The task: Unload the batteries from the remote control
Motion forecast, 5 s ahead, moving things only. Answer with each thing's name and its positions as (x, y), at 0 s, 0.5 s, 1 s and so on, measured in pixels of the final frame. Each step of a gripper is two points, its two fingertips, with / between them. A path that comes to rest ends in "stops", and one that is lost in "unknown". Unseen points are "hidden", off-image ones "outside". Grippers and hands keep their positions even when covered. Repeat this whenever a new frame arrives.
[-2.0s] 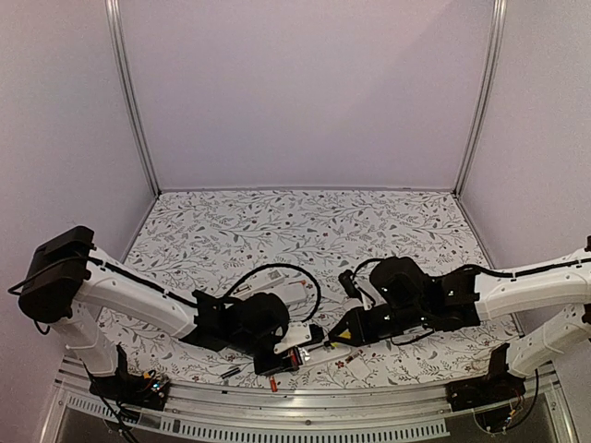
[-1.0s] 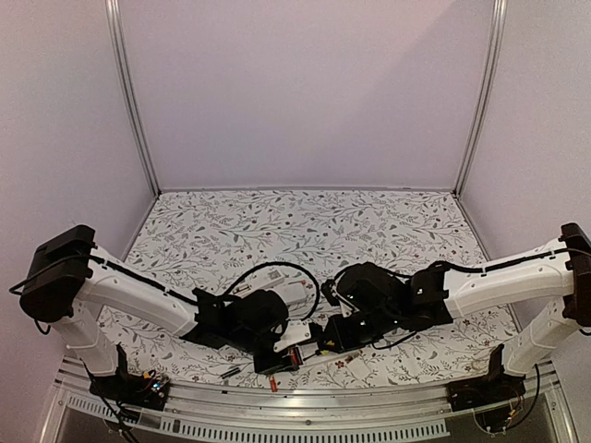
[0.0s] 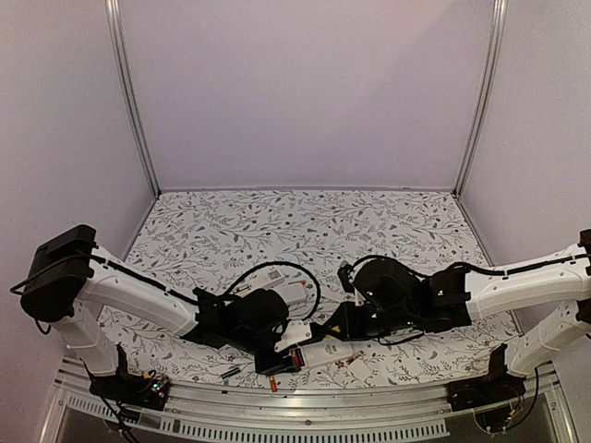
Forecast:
yellow-handled screwdriver: (332, 332) (328, 343) (326, 346) (325, 347) (328, 349) (337, 348) (350, 343) (353, 335) (349, 330) (344, 331) (343, 331)
red battery: (295, 358) (295, 359) (295, 360) (294, 360) (294, 360) (296, 355) (303, 348) (307, 345) stops
dark purple battery: (300, 357) (300, 359) (300, 359) (299, 359) (298, 359) (301, 356) (307, 350) stops
white battery cover: (358, 368) (360, 370) (360, 370) (360, 370) (360, 370) (365, 373) (371, 376) stops
copper and silver battery: (354, 356) (354, 358) (355, 358) (355, 358) (355, 358) (358, 361) (363, 364) stops
robot's left gripper: (295, 349)/(298, 368) (295, 350)/(298, 369) (294, 351)/(297, 369) (295, 351)/(297, 370) (294, 351)/(297, 370) (296, 350)/(299, 368) (284, 325)/(294, 355) (288, 303)/(311, 320) (286, 341)/(300, 339) (292, 347)/(300, 345) (294, 350)/(299, 349)
robot's right gripper: (324, 330)/(329, 330) (320, 343)/(324, 343) (318, 343)/(324, 343) (316, 345)/(321, 345) (321, 347)/(325, 348) (320, 353)/(323, 354) (347, 335)/(351, 336) (351, 323)/(356, 324) (341, 326)/(346, 325) (336, 325)/(341, 325) (335, 327)/(340, 327)

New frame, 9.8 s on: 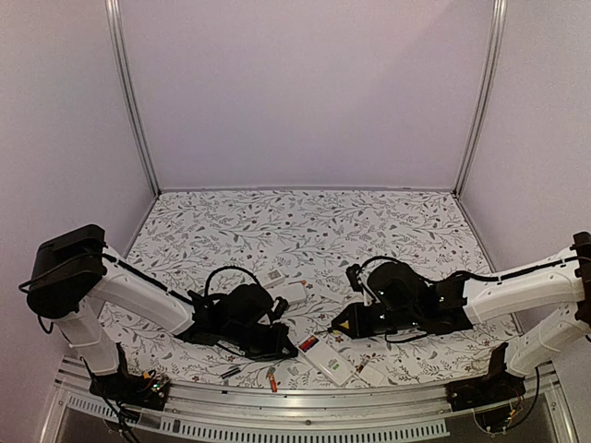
white remote control: (326, 360) (326, 360) (326, 360) (323, 361) (321, 361) (324, 356) (327, 348) stops
yellow-handled screwdriver: (340, 328) (340, 330) (341, 332) (339, 331) (338, 331) (333, 328) (331, 328) (332, 337) (334, 336) (347, 324) (358, 320)
red battery: (307, 341) (307, 341) (307, 341) (308, 340) (308, 340) (305, 340) (302, 341) (301, 338) (302, 334) (303, 333) (310, 330)
dark purple battery: (310, 344) (310, 344) (310, 344) (310, 343) (310, 342) (308, 342) (306, 342) (306, 339) (307, 335) (307, 334) (314, 330)
robot's left gripper: (296, 353)/(297, 353) (296, 353)/(297, 353) (297, 353)/(297, 353) (297, 352)/(297, 352) (297, 352)/(297, 352) (298, 352)/(298, 352) (303, 355)/(303, 355) (304, 353)/(304, 353) (302, 349)/(303, 349) (290, 345)/(297, 344) (303, 333)/(309, 332)
robot's right gripper: (333, 324)/(338, 323) (333, 324)/(337, 324) (333, 329)/(338, 328) (333, 328)/(338, 327) (334, 328)/(339, 327) (327, 328)/(332, 326) (323, 329)/(327, 328) (321, 338)/(324, 338) (325, 331)/(328, 332) (337, 312)/(342, 312) (360, 324)/(365, 324)

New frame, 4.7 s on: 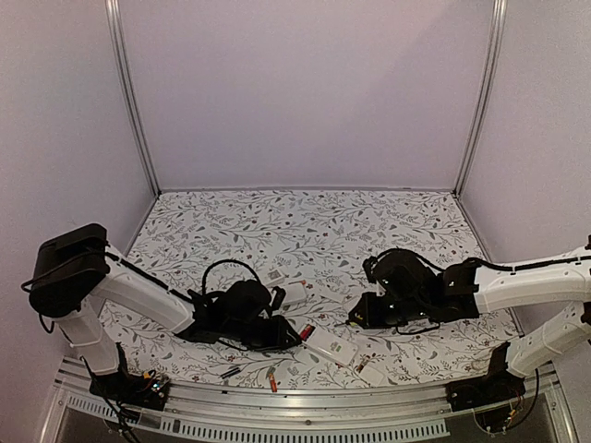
yellow-handled screwdriver: (355, 320) (361, 321) (367, 321) (370, 320) (372, 319) (377, 314) (386, 321) (386, 327) (382, 326) (373, 325) (364, 325)
red battery: (305, 332) (315, 328) (326, 325) (329, 325) (330, 326) (333, 326) (334, 326) (335, 326) (339, 331) (341, 336) (342, 337)
dark purple battery: (308, 333) (318, 328) (328, 322) (331, 322) (332, 323) (336, 323) (335, 323) (338, 323) (342, 328) (345, 335) (346, 336)
robot's left gripper: (294, 340)/(300, 339) (314, 325)/(320, 323) (305, 315)/(329, 317) (297, 338)/(327, 348) (310, 338)/(333, 350) (313, 329)/(325, 341) (312, 328)/(328, 353) (313, 324)/(331, 350) (308, 326)/(324, 354) (308, 338)/(314, 358) (309, 338)/(315, 358)
robot's right gripper: (351, 316)/(356, 316) (355, 329)/(359, 329) (362, 320)/(367, 320) (370, 310)/(374, 311) (368, 313)/(373, 314) (372, 308)/(377, 308) (382, 316)/(387, 317) (381, 321)/(387, 322) (380, 321)/(385, 322) (369, 320)/(374, 319) (359, 321)/(364, 320)

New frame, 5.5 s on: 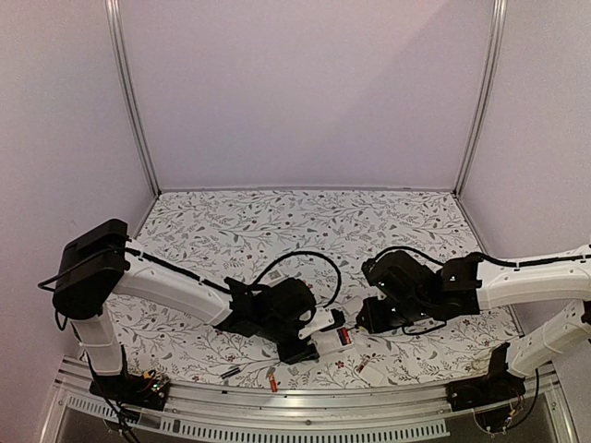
yellow-handled screwdriver: (364, 324) (365, 323) (371, 319) (374, 314) (382, 333) (374, 332) (370, 332) (370, 332) (371, 332) stops
red battery: (342, 337) (342, 337) (342, 337) (343, 337) (343, 336) (343, 336) (343, 336) (341, 335) (338, 334) (335, 333) (336, 325)
robot's right gripper: (359, 320)/(364, 319) (359, 321)/(364, 320) (362, 319)/(366, 319) (367, 307)/(371, 309) (376, 328)/(381, 329) (370, 327)/(374, 330) (365, 326)/(371, 328) (361, 328)/(366, 328) (364, 327)/(369, 328) (364, 327)/(367, 329) (370, 309)/(373, 312)

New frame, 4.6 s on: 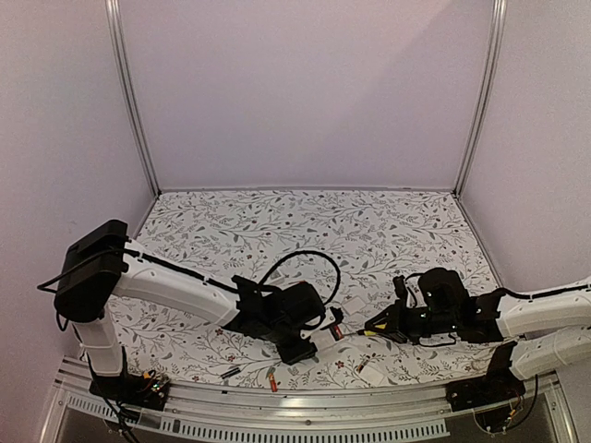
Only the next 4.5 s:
white remote control: (318, 341) (323, 341) (329, 342) (331, 342) (332, 343) (330, 342) stops
yellow-handled screwdriver: (372, 331) (376, 332) (380, 332) (381, 331) (382, 325) (391, 316) (397, 320) (389, 334) stops
red battery: (334, 333) (336, 323) (338, 314) stops
dark purple battery: (339, 331) (344, 333) (349, 335) (350, 336) (349, 370) (345, 380) stops
white battery cover: (371, 376) (371, 376) (371, 376) (371, 376) (379, 378) (384, 380) stops
robot's left gripper: (302, 338)/(311, 357) (315, 338)/(322, 358) (315, 338)/(323, 358) (316, 338)/(323, 358) (316, 338)/(323, 358) (300, 326)/(315, 353) (275, 257)/(302, 268) (209, 225)/(234, 222) (121, 240)/(149, 229) (119, 236)/(149, 228)
robot's right gripper: (366, 327)/(369, 329) (371, 310)/(374, 312) (378, 326)/(382, 327) (374, 326)/(377, 327) (374, 327)/(377, 329) (391, 295)/(393, 297) (393, 312)/(399, 315) (393, 271)/(421, 282) (474, 235)/(499, 252) (485, 235)/(513, 247)

